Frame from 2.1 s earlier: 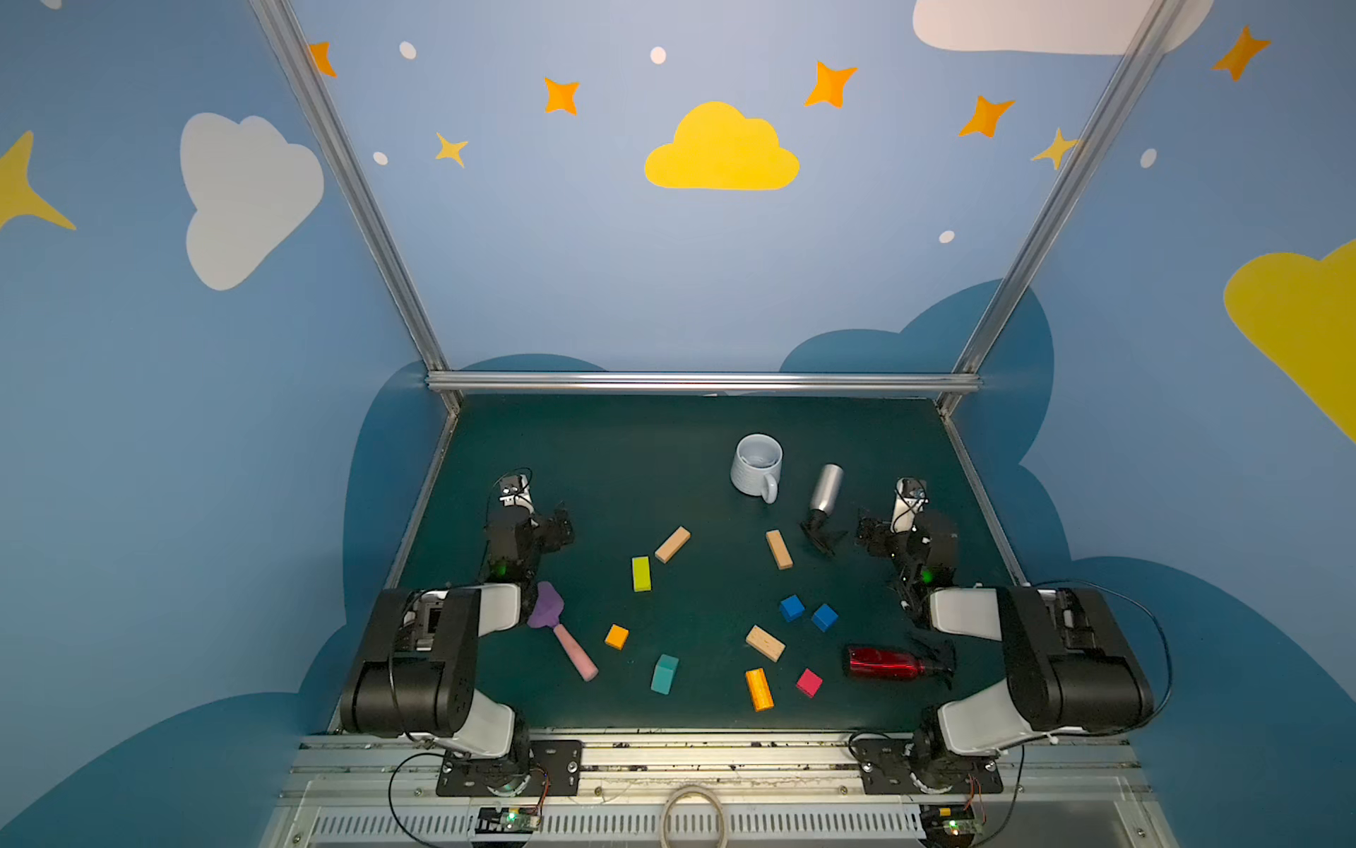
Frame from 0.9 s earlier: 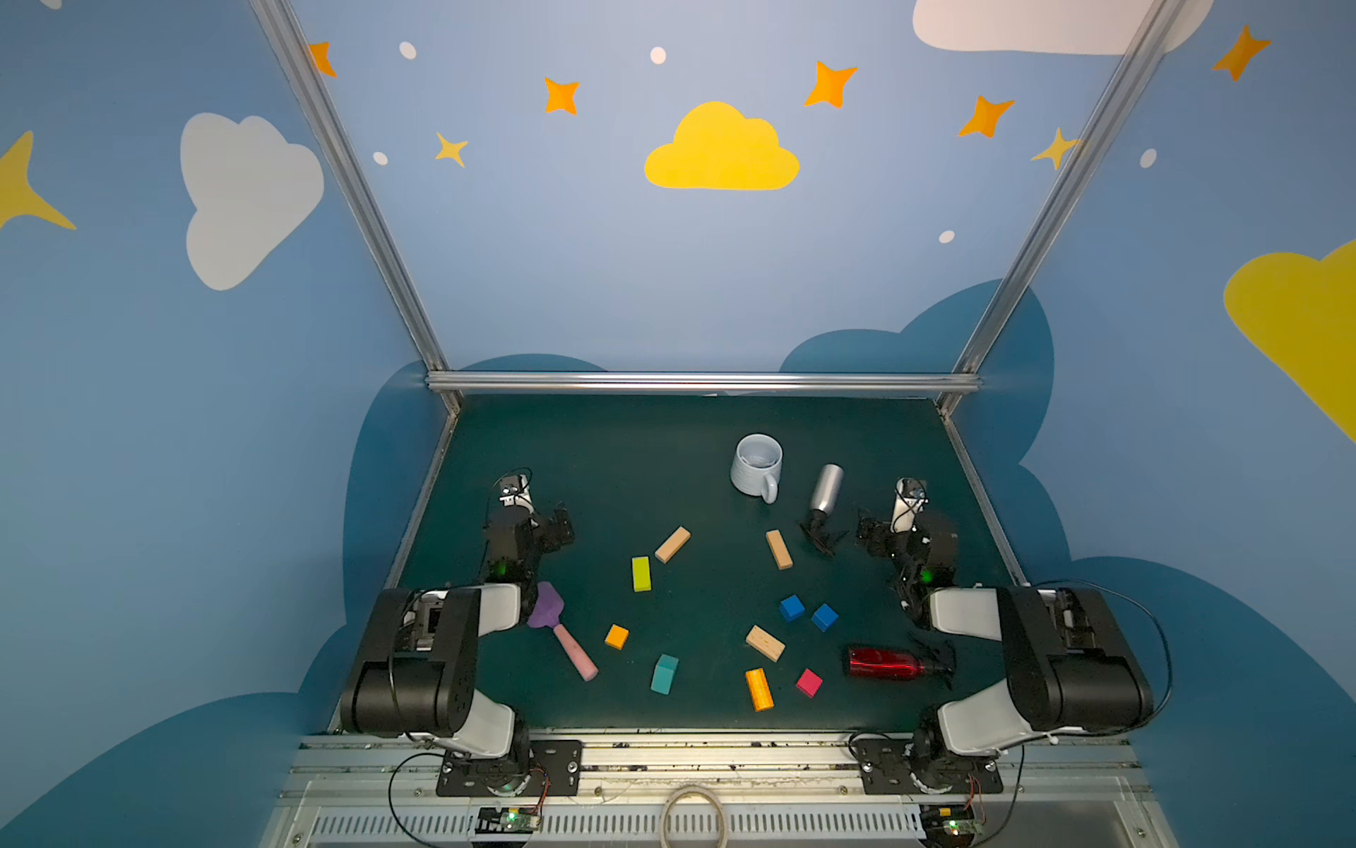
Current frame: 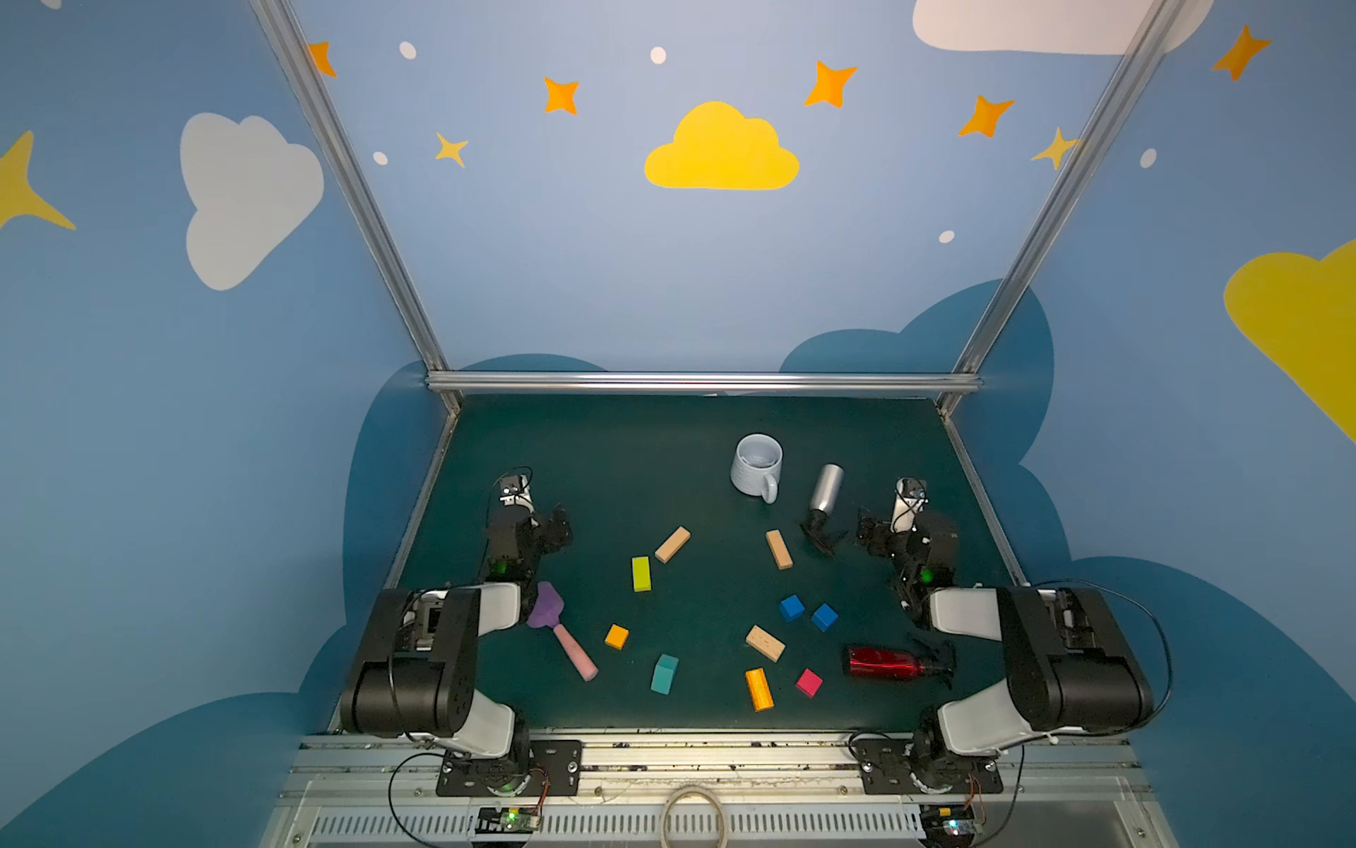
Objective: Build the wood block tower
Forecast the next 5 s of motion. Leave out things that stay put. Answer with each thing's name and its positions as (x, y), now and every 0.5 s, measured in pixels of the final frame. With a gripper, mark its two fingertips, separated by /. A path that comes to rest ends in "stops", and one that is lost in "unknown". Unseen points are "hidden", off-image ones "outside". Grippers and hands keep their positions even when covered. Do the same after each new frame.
left gripper: (570, 534)/(562, 513) (568, 522)/(559, 496) (576, 509)/(570, 475) (592, 509)/(595, 473) (611, 518)/(615, 478) (621, 528)/(627, 488) stops
right gripper: (858, 538)/(864, 515) (860, 524)/(867, 500) (847, 526)/(854, 498) (807, 540)/(813, 508) (767, 556)/(779, 527) (740, 561)/(777, 579) (743, 556)/(794, 573) (744, 551)/(801, 564) (731, 555)/(788, 565) (719, 558)/(776, 566) (724, 555)/(784, 557)

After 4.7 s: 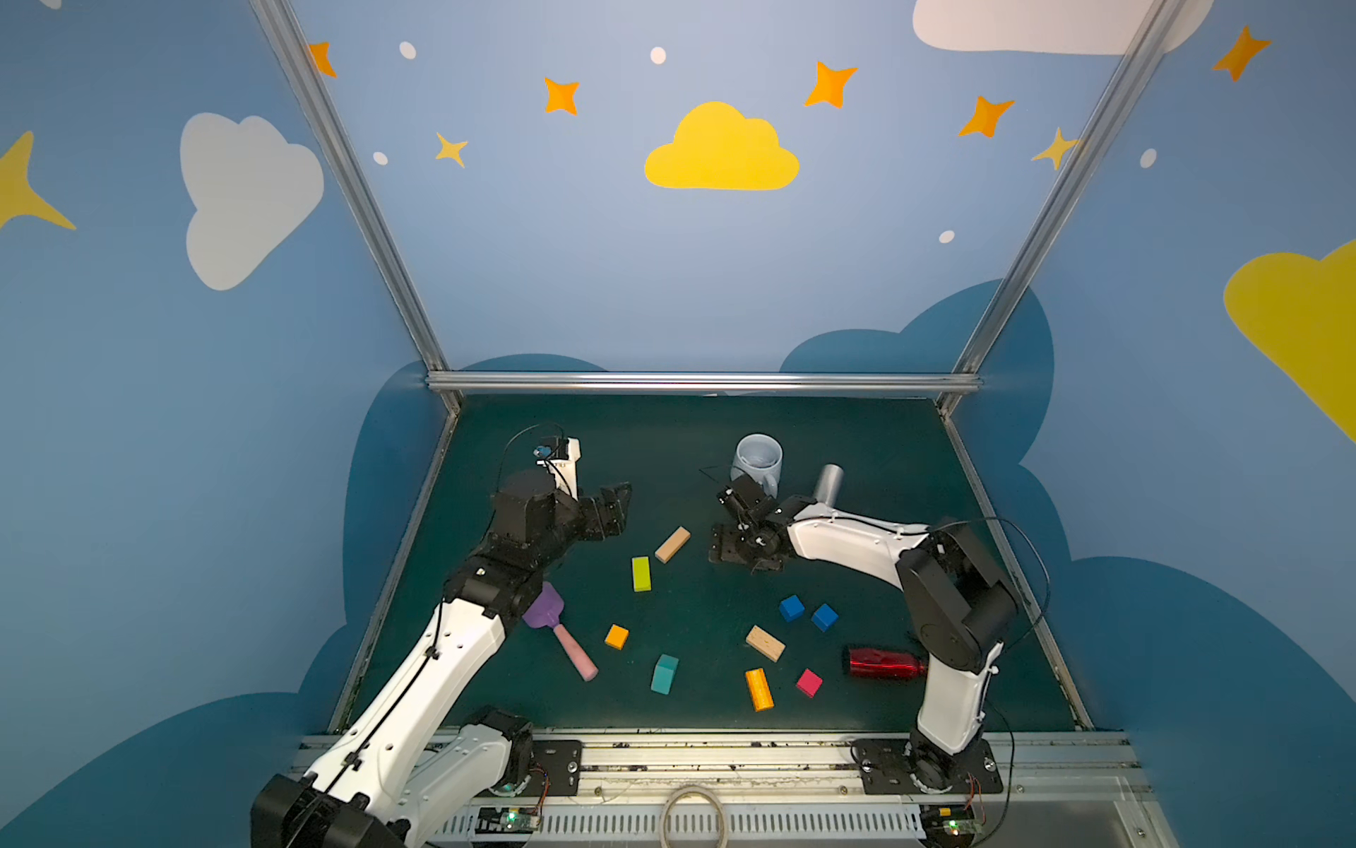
plain wood block: hidden hidden hidden hidden hidden (756, 548) (740, 541) (734, 535) stops
right gripper: (714, 560)/(771, 566) (731, 551)/(792, 551) (739, 551)/(803, 549) (742, 551)/(801, 551) (739, 550)/(791, 549) (735, 548)/(779, 546) (719, 539)/(764, 539) (712, 533)/(757, 533) (707, 531)/(758, 531) (703, 529)/(760, 529) (699, 522)/(758, 522)

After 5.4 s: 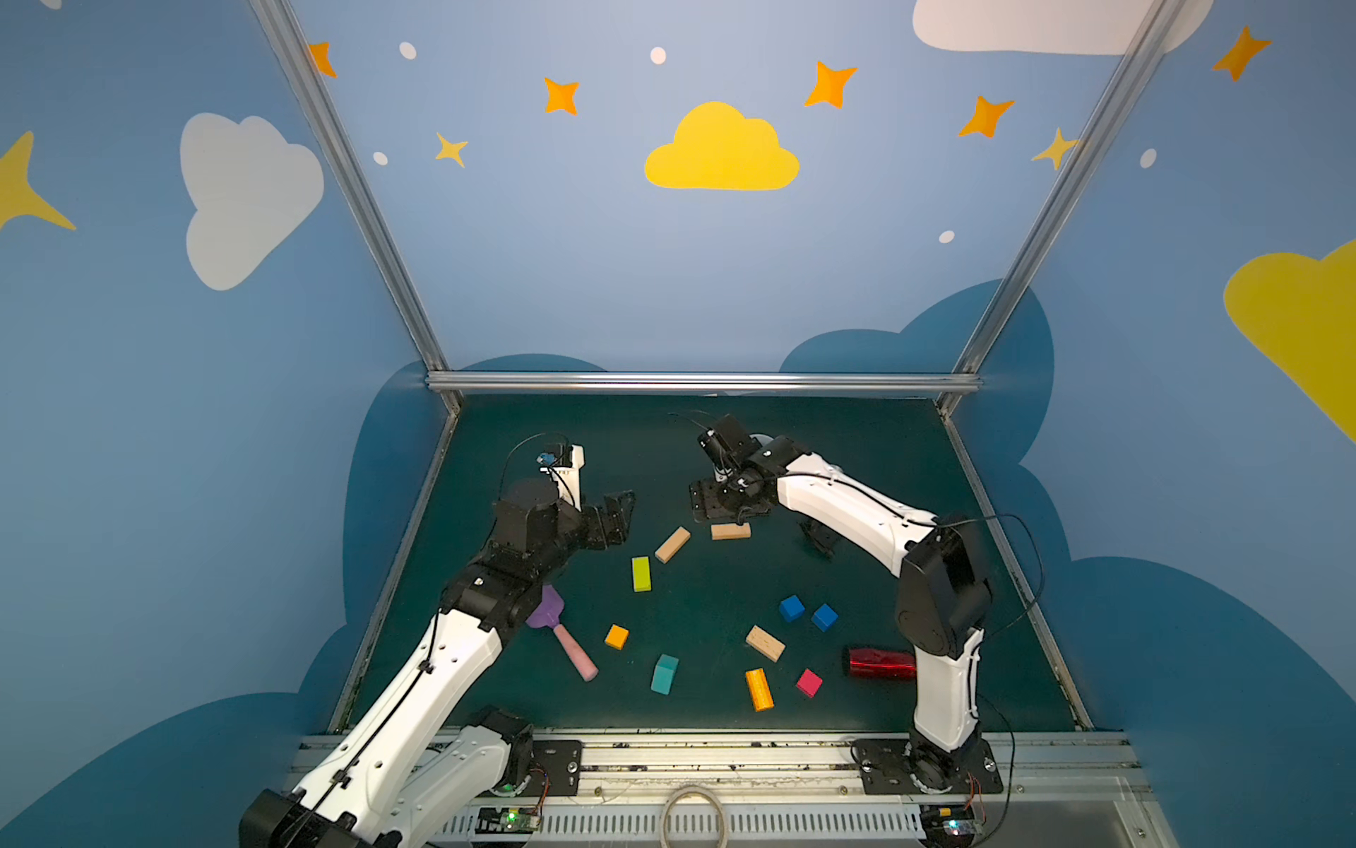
right gripper: (695, 515)/(754, 513) (678, 532)/(720, 511) (660, 545)/(700, 522) (657, 558)/(695, 530) (658, 558)/(692, 531) (659, 559)/(690, 532) (659, 559)/(689, 531) (661, 554)/(692, 529) (675, 546)/(713, 531) (701, 567)/(742, 559) (710, 571)/(754, 567)

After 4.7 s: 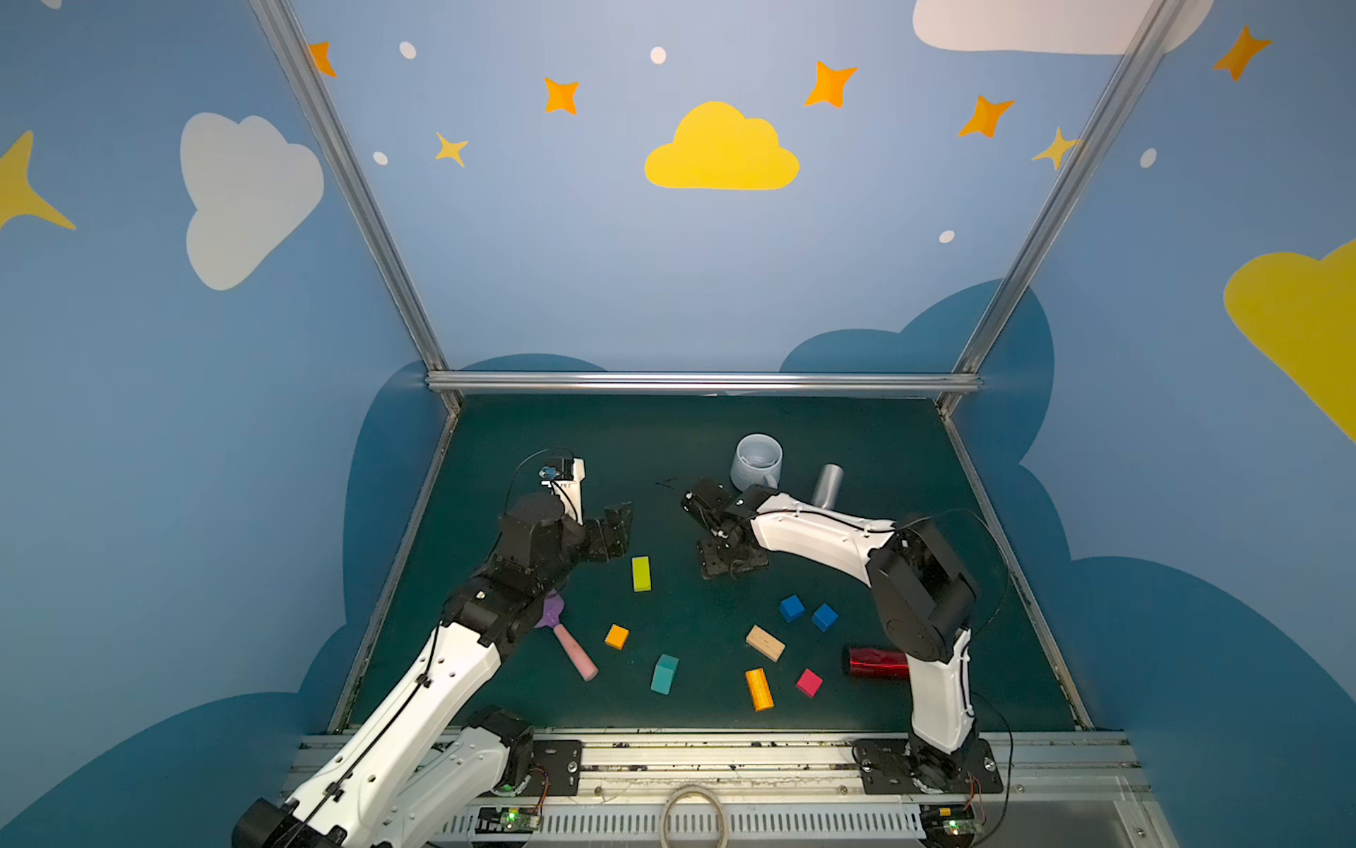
right gripper: (708, 575)/(750, 568) (712, 568)/(756, 566) (712, 562)/(756, 560) (712, 557)/(756, 554) (712, 554)/(756, 552) stops

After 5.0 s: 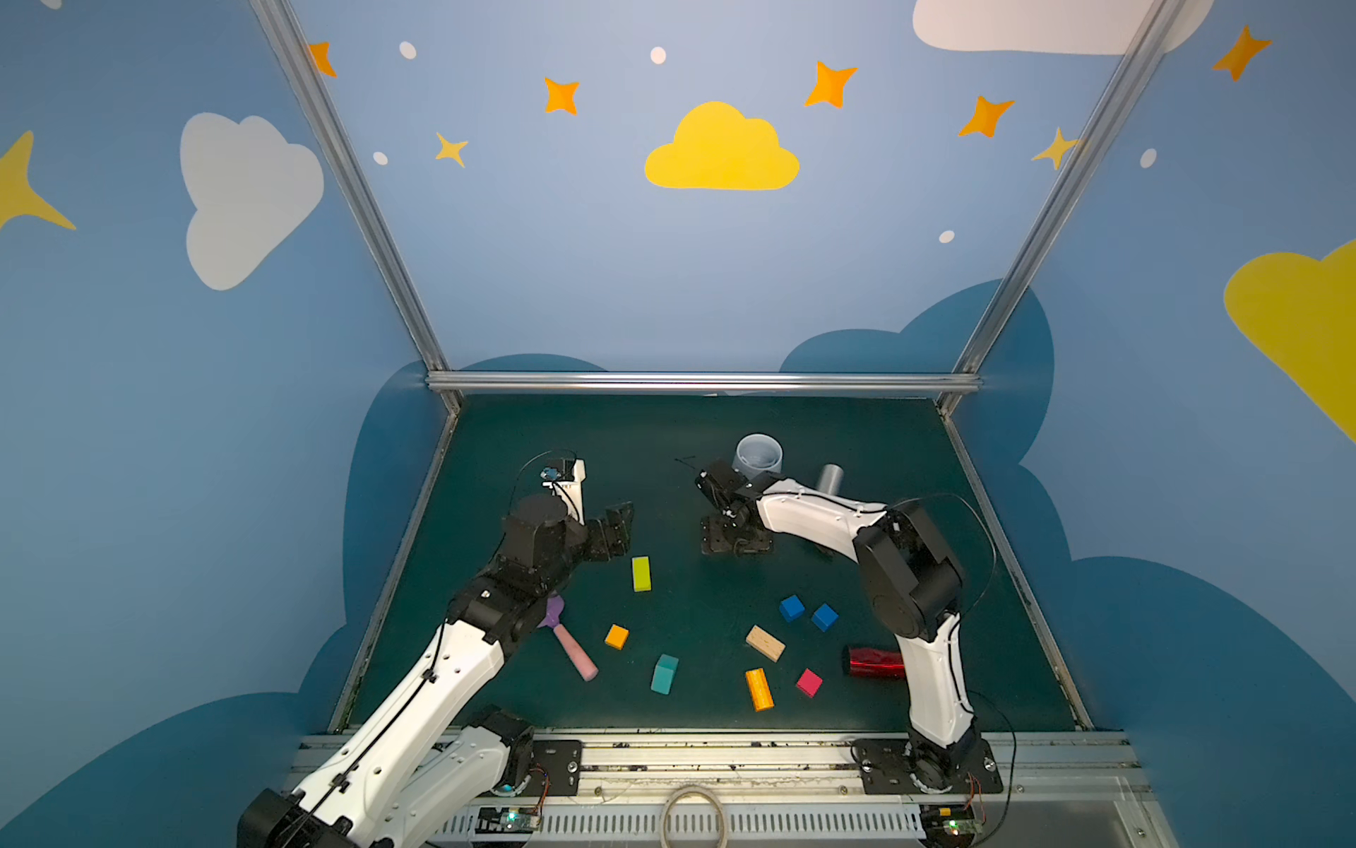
left gripper: (625, 551)/(631, 507) (625, 551)/(631, 507) (625, 551)/(631, 507) (626, 551)/(633, 508) (628, 552)/(635, 511) (632, 548)/(638, 510) (633, 547)/(642, 517) (617, 570)/(650, 558) (618, 576)/(656, 566) stops
right gripper: (703, 549)/(761, 547) (703, 547)/(761, 545) (702, 546)/(761, 543) (703, 544)/(761, 542) (709, 532)/(766, 530) (724, 491)/(759, 477) (732, 469)/(748, 447) (742, 479)/(754, 456) stops

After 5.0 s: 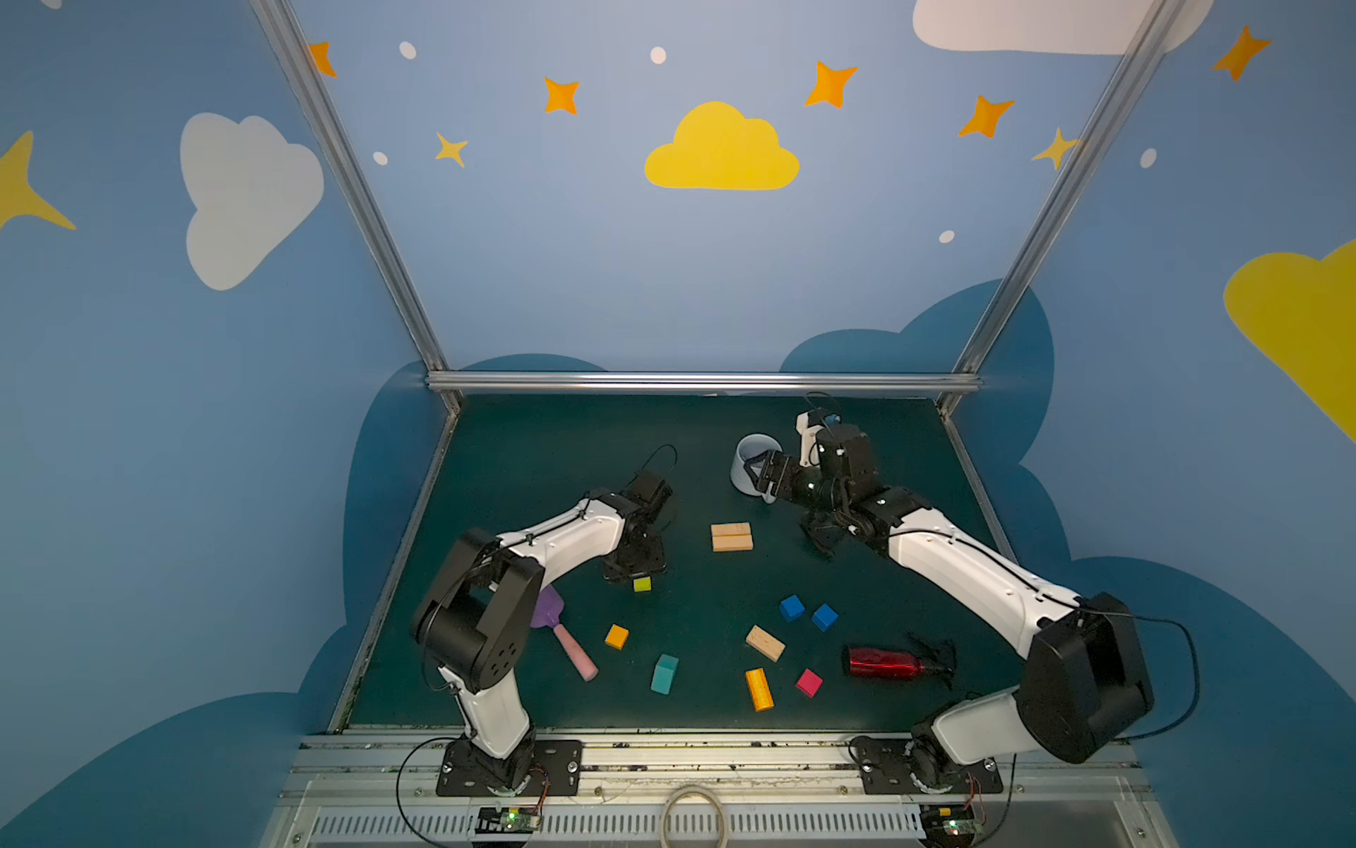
lime green block: (642, 572) (642, 572) (642, 572) (643, 571) (658, 551) (692, 536) (719, 532) stops
left gripper: (623, 575)/(661, 570) (627, 575)/(657, 572) (631, 575)/(653, 572) (633, 573)/(654, 571) (648, 552)/(670, 551) (681, 536)/(704, 536) (709, 532)/(732, 532) stops
right gripper: (748, 481)/(759, 456) (748, 481)/(759, 456) (748, 481)/(759, 456) (748, 481)/(759, 456) (752, 484)/(762, 457) (762, 487)/(772, 459) (772, 488)/(783, 460) (779, 488)/(790, 460) stops

